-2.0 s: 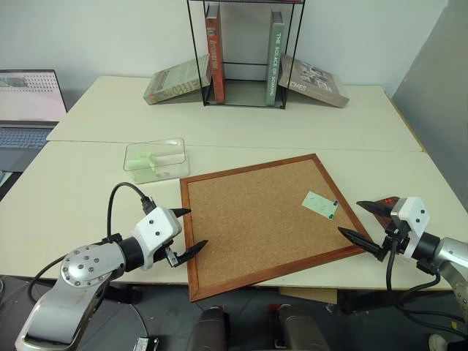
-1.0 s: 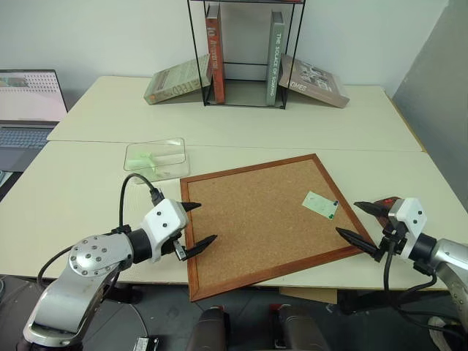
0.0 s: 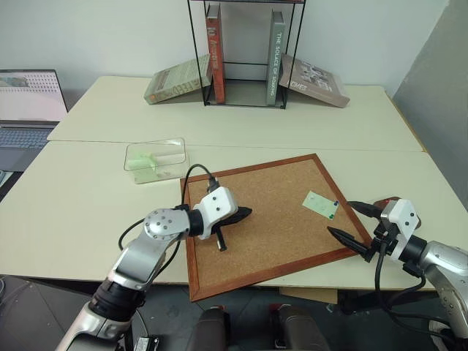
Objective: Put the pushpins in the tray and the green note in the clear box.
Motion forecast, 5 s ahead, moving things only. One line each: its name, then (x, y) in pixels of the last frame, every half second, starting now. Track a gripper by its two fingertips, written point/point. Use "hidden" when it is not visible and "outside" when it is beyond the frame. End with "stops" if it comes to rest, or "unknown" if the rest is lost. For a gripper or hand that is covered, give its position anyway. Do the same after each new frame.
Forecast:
white pushpin: (312, 196) (312, 196) (312, 196) (312, 196) (310, 196) (311, 192) (335, 195) (374, 203) (401, 208) hidden hidden
left gripper: (252, 210)/(252, 211) (261, 215)/(261, 216) (263, 216)/(263, 217) stops
right gripper: (347, 202)/(327, 227) (326, 193)/(307, 216) (315, 190)/(300, 207) (311, 192)/(302, 202) (308, 193)/(305, 197) (308, 190)/(307, 192) (333, 193)/(332, 195) (373, 201)/(372, 203) (401, 205)/(396, 212) (391, 196)/(374, 205) (356, 190)/(336, 203)

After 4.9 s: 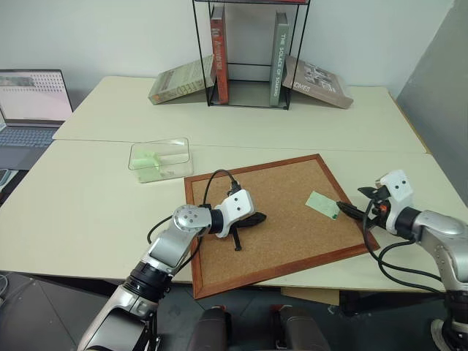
blue pushpin: (339, 203) (339, 203) (339, 203) (345, 203) (374, 204) (397, 210) (396, 215) hidden hidden hidden hidden
green pushpin: (334, 216) (334, 216) (334, 216) (334, 216) (334, 216) (334, 216) (334, 216) (334, 216) (334, 216) (334, 216) (336, 205)
right gripper: (358, 189)/(336, 203) (350, 194)/(337, 203) (343, 198)/(337, 203) (345, 201)/(344, 203) (374, 202)/(372, 204) (397, 208)/(395, 211) (401, 204)/(384, 215) (378, 191)/(354, 205) (350, 204)/(331, 218) (336, 213)/(331, 218) (336, 204)/(334, 206)

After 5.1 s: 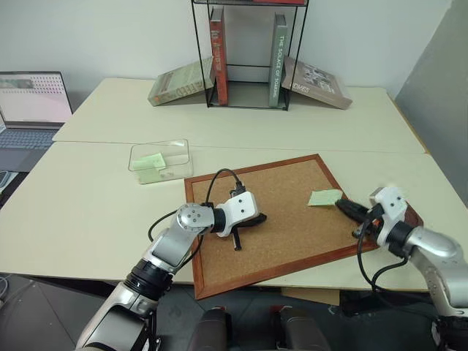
green note: (325, 197) (328, 190) (320, 181) (310, 174) (306, 173) (298, 171) (298, 177) (290, 174) (287, 165) (242, 153) (187, 139)
green pushpin: (336, 203) (333, 186) (324, 179) (312, 171) (308, 172) (305, 171) (317, 164) (393, 191) (396, 215) hidden hidden
left gripper: (267, 216)/(267, 217) (265, 211)/(267, 216) (278, 178)/(290, 200) (290, 174)/(306, 195) (301, 170)/(316, 188) (300, 171)/(302, 173) (298, 179)/(299, 181) (291, 175)/(292, 177) (288, 166)/(290, 167) (245, 155)/(247, 156) (194, 141)/(196, 143)
right gripper: (336, 201)/(335, 203) (332, 186)/(331, 188) (323, 178)/(322, 180) (312, 170)/(311, 173) (307, 170)/(306, 173) (304, 170)/(303, 172) (317, 162)/(316, 165) (392, 190)/(390, 192) (396, 214)/(395, 216) (352, 190)/(341, 204) (294, 167)/(280, 190)

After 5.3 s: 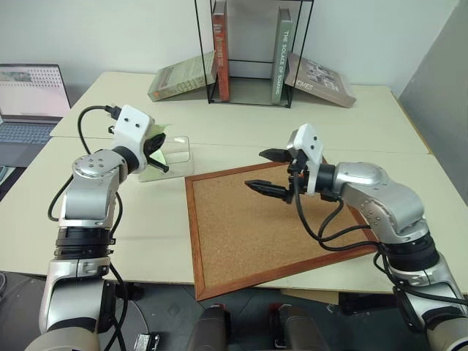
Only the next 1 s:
green note: (154, 132) (151, 142) (151, 154)
left gripper: (164, 133)/(166, 135) (160, 131)/(172, 138) (162, 128)/(187, 142)

